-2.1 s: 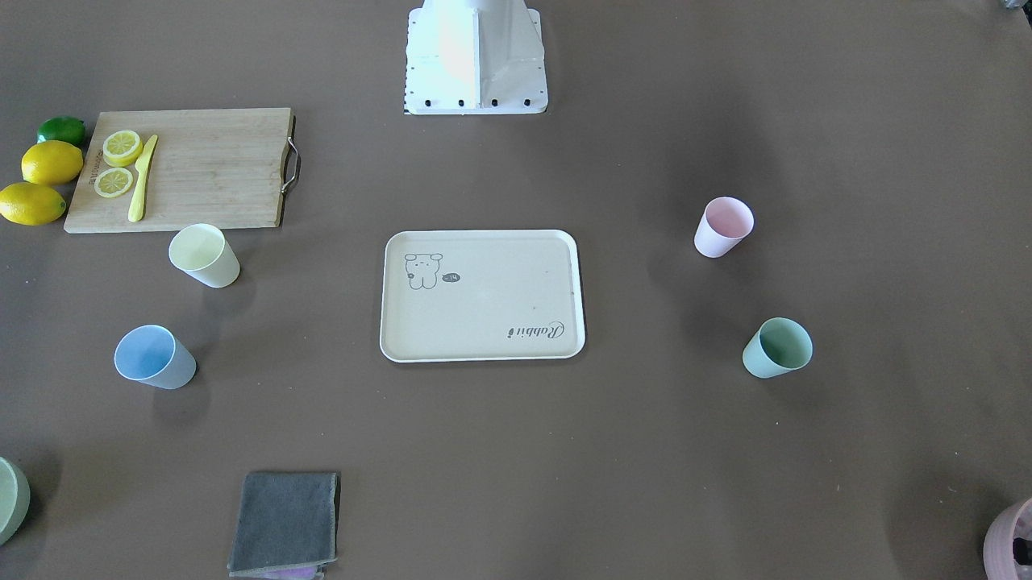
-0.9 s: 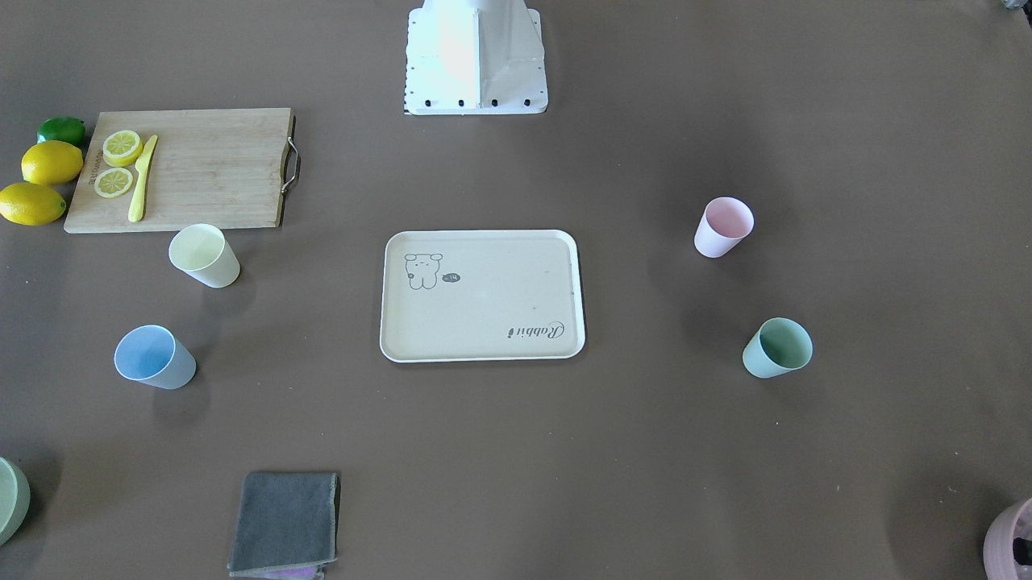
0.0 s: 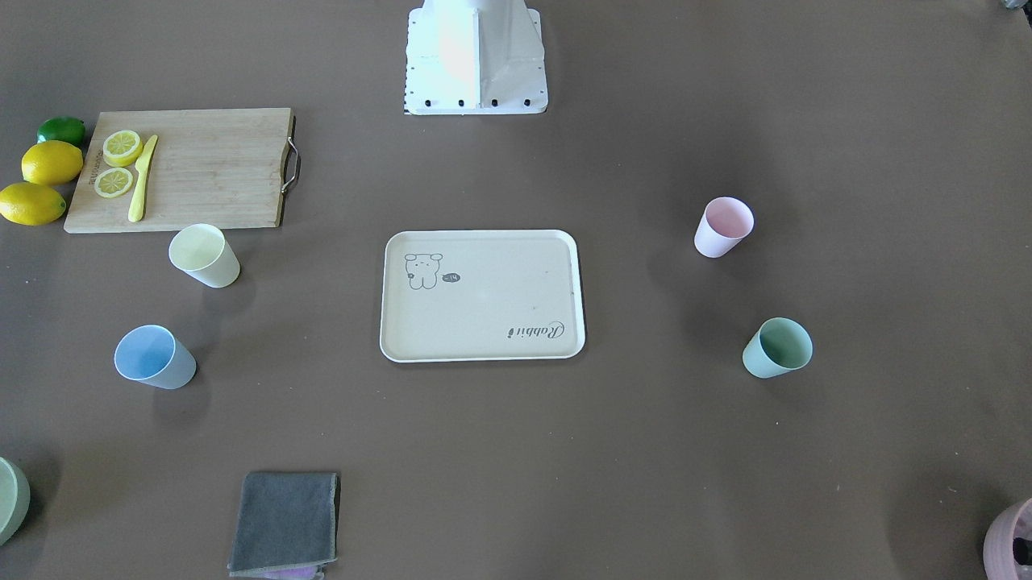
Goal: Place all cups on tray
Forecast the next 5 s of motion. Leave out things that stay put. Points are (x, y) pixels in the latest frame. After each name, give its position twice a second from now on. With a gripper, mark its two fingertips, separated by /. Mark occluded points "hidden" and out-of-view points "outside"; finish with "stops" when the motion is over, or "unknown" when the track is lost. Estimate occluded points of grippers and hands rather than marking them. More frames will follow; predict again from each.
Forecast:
pink cup: (724, 227) (724, 227) (724, 227) (724, 227) (705, 229) (640, 233) (587, 237) (565, 239) (543, 240) stops
robot's left gripper: outside (1003, 240)/(945, 220) (862, 228)/(812, 212) (782, 231)/(735, 220) (748, 235)/(734, 232) (698, 242)/(696, 241) (592, 240)/(590, 239) (564, 237)/(563, 237) (584, 240)/(551, 236) (637, 252)/(579, 245) (653, 259)/(594, 252)
robot's right gripper: outside outside (32, 245)/outside (63, 252)/outside (62, 255)/outside (59, 258)/outside (62, 284)/outside (67, 308)/(0, 308) (68, 330)/(1, 331) (77, 365)/(8, 364) (135, 353)/(73, 354)

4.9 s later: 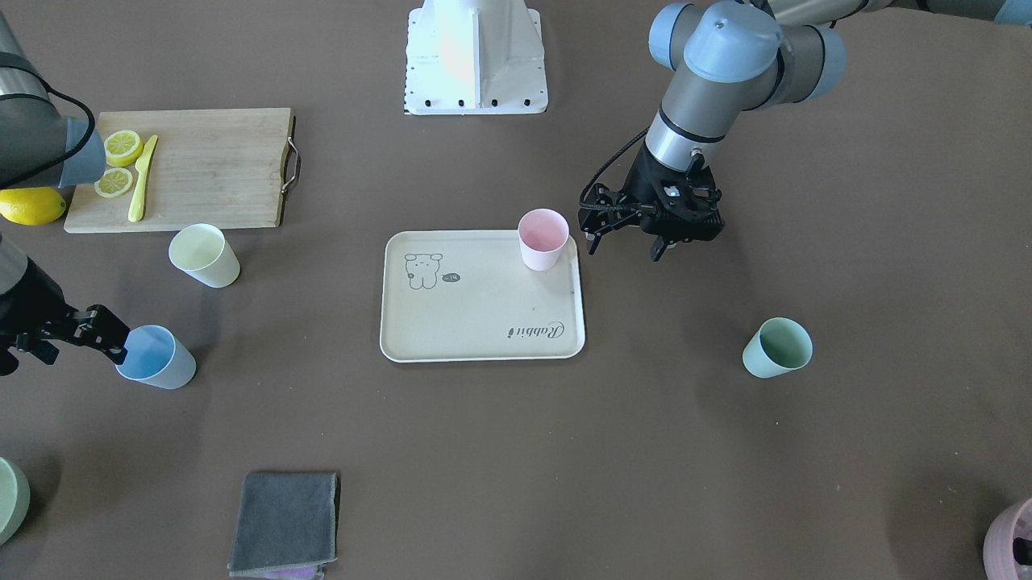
blue cup: (155, 356) (155, 356) (197, 352) (260, 340) (328, 323) (397, 307) (406, 304) stops
green cup: (777, 348) (777, 348) (777, 348) (777, 348) (777, 348) (777, 348) (777, 348) (777, 348) (777, 348) (758, 340) (705, 325)
robot's left gripper: (650, 258)/(591, 251) (657, 260)/(598, 254) (665, 262)/(605, 255) (754, 289)/(692, 277) (816, 324)/(751, 310) (822, 326)/(757, 312) (848, 338)/(782, 324) (863, 360)/(799, 347) (828, 364)/(777, 350) (784, 354)/(779, 352) (730, 336)/(728, 336)
robot's right gripper: (121, 357)/(58, 358) (144, 351)/(107, 352) (169, 355)/(167, 355) (276, 320)/(274, 320) (376, 286)/(374, 286) (395, 298)/(382, 296) (396, 304)/(339, 296) (295, 267)/(225, 260) (215, 252)/(141, 249) (162, 244)/(87, 244) (119, 241)/(49, 244)

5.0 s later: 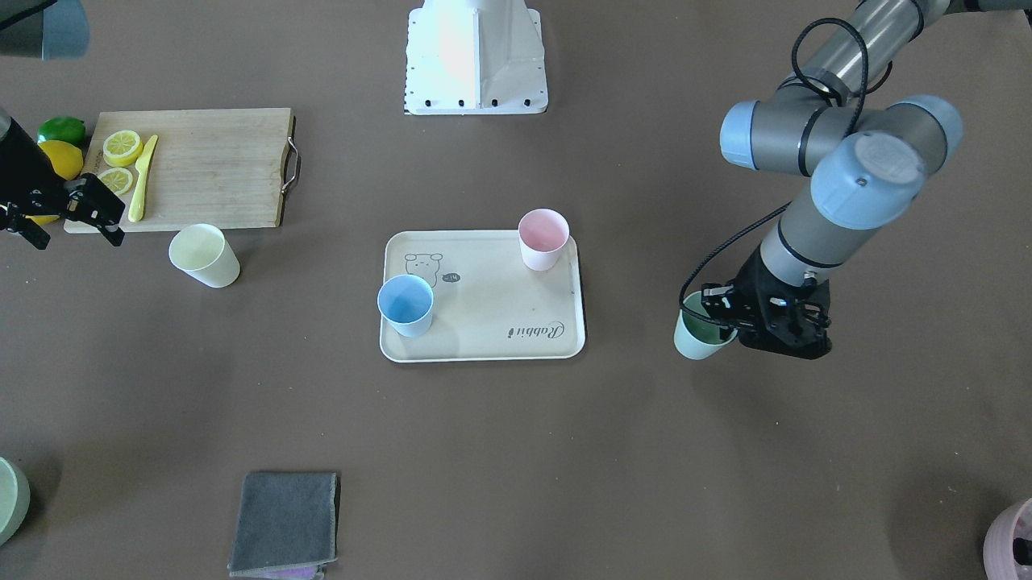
green cup: (705, 325) (624, 316) (566, 310) stops
pale yellow cup: (205, 256) (205, 256) (205, 256) (205, 256) (205, 256) (206, 256) (210, 255) (296, 255) (382, 240) (407, 239) (408, 243)
robot's left gripper: (730, 336)/(728, 336) (615, 307)/(613, 307) (585, 318)/(579, 317) (593, 320)/(541, 310) (677, 339)/(615, 324) (702, 343)/(640, 328) (705, 344)/(642, 329) (715, 349)/(651, 335) (718, 350)/(654, 337) (719, 351)/(655, 338) (750, 350)/(686, 338)
robot's right gripper: (119, 241)/(49, 244) (111, 245)/(44, 249) (113, 246)/(46, 250) (116, 247)/(49, 251) (155, 250)/(92, 253) (190, 255)/(146, 255) (193, 254)/(190, 254) (275, 254)/(272, 253) (375, 233)/(373, 233) (397, 241)/(378, 239) (380, 258)/(320, 250)

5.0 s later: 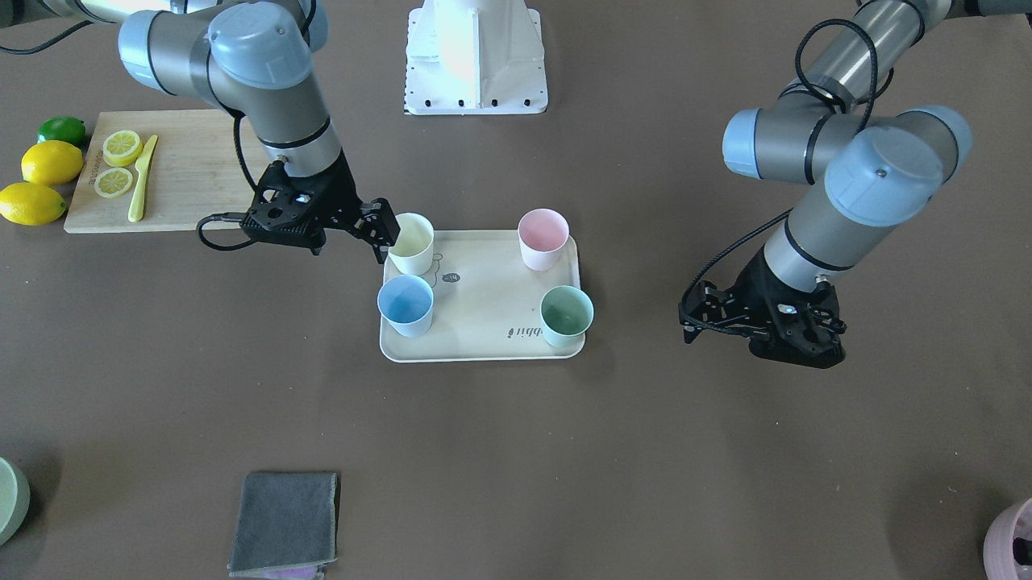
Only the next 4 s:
robot's left gripper: (750, 350)/(686, 338) (922, 353)/(850, 338) outside outside outside stops
robot's right gripper: (380, 258)/(320, 250) (190, 288)/(111, 284) outside outside outside outside outside outside outside

